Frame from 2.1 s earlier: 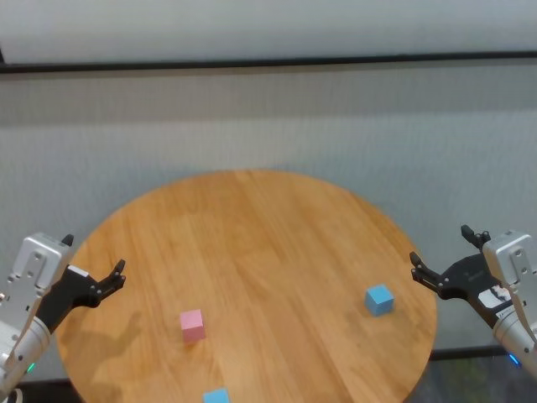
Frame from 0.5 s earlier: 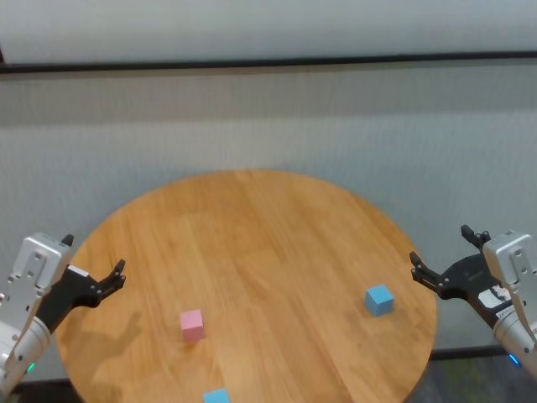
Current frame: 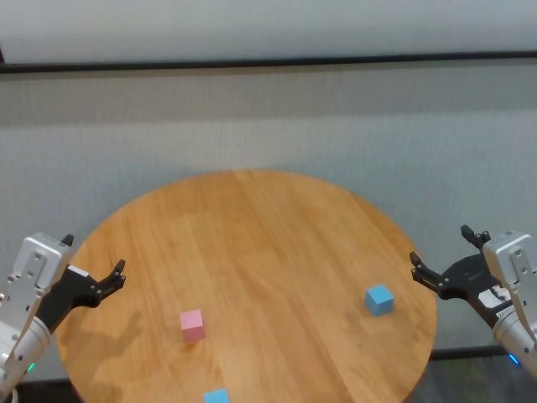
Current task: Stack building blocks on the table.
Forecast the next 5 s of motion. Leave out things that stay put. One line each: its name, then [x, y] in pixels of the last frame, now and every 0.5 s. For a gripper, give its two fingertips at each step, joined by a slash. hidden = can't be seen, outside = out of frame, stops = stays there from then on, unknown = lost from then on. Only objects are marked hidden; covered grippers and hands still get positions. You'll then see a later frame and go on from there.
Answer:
robot's left gripper: [69, 230]/[118, 254] [74, 223]/[123, 250] [89, 211]/[140, 245] [112, 230]/[162, 272] [158, 281]/[200, 332] [199, 321]/[234, 378] [210, 341]/[243, 397] [214, 351]/outside [225, 361]/outside [230, 366]/outside [222, 365]/outside

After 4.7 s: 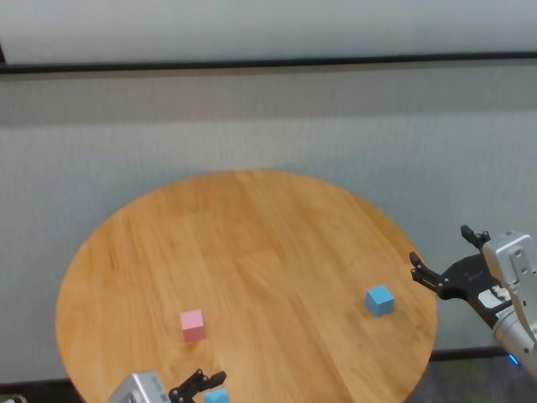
light blue cube: [216, 401] [216, 401] [216, 401] [216, 401] [216, 401] [216, 401] [216, 401] [216, 401] [218, 401] [219, 401] [223, 392]
robot's left gripper: [227, 366]/outside [220, 365]/outside [217, 367]/outside [216, 369]/outside [215, 370]/outside [215, 370]/outside [214, 371]/outside [216, 372]/outside [219, 376]/outside [222, 381]/outside [223, 372]/[236, 391]

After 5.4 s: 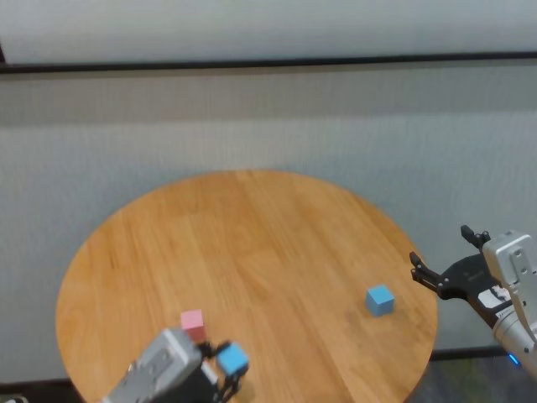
light blue cube: [232, 360] [253, 297] [271, 274] [271, 284] [272, 290] [274, 287] [273, 286] [269, 293] [269, 297] [266, 299] [262, 301]
robot's left gripper: [232, 336]/[246, 354] [251, 281]/[266, 297] [267, 257]/[282, 272] [271, 264]/[286, 278] [271, 272]/[285, 285] [272, 269]/[287, 282] [269, 269]/[284, 282] [266, 276]/[281, 289] [266, 281]/[281, 293] [264, 279]/[280, 292] [254, 263]/[280, 284]

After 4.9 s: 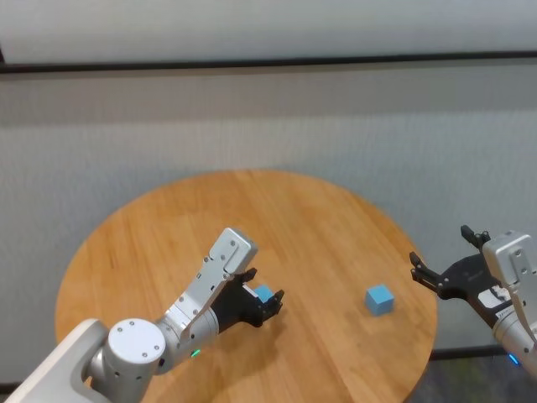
robot's left gripper: [257, 268]/[280, 287] [231, 241]/[267, 270] [202, 226]/[242, 258] stops
robot's right gripper: [413, 253]/[460, 230] [413, 253]/[460, 230] [413, 253]/[460, 230] [401, 256]/[447, 234] [380, 267]/[427, 251] [370, 276]/[417, 266] [361, 276]/[407, 263] [356, 280]/[401, 259] [358, 284]/[403, 267] [358, 290]/[403, 275] [358, 295]/[403, 280]

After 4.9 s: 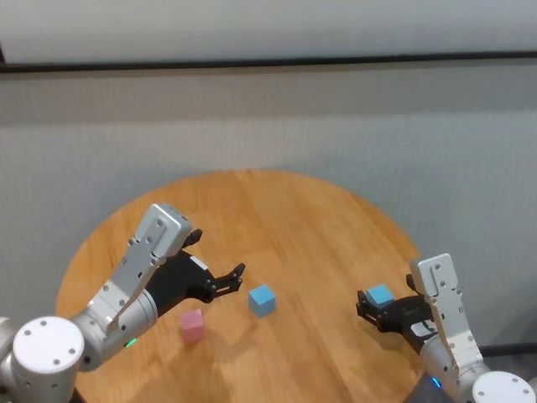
light blue cube: [379, 300] [379, 300] [379, 300] [379, 300] [380, 300] [384, 299] [365, 284] [328, 259] [315, 249] [280, 257] [265, 271]
robot's right gripper: [358, 294]/[403, 280] [355, 296]/[399, 281] [353, 295]/[396, 280] [352, 295]/[394, 280] [359, 293]/[390, 282] [369, 291]/[389, 285] [359, 284]/[375, 278] [320, 260]/[336, 252] [292, 245]/[309, 237] [263, 252]/[279, 244] [248, 266]/[263, 258]

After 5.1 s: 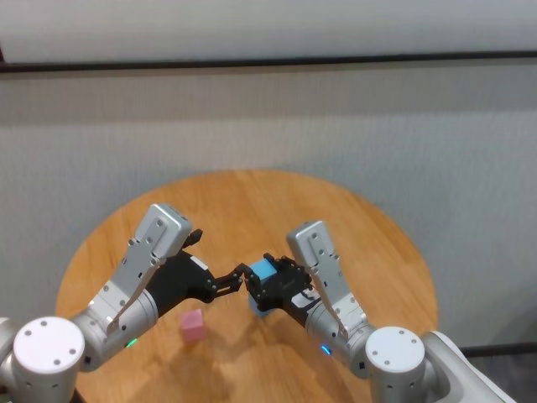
light blue cube: [263, 274] [263, 276] [263, 278] [262, 279] [261, 281] [261, 282] [261, 284] stops
robot's right gripper: [247, 269]/[262, 260] [246, 276]/[261, 267] [245, 274]/[260, 265] [244, 275]/[259, 266] [243, 278]/[258, 268] [244, 279]/[259, 270] [244, 280]/[259, 271] [244, 282]/[259, 273] [242, 281]/[263, 268] [245, 266]/[279, 246] [276, 245]/[319, 225]

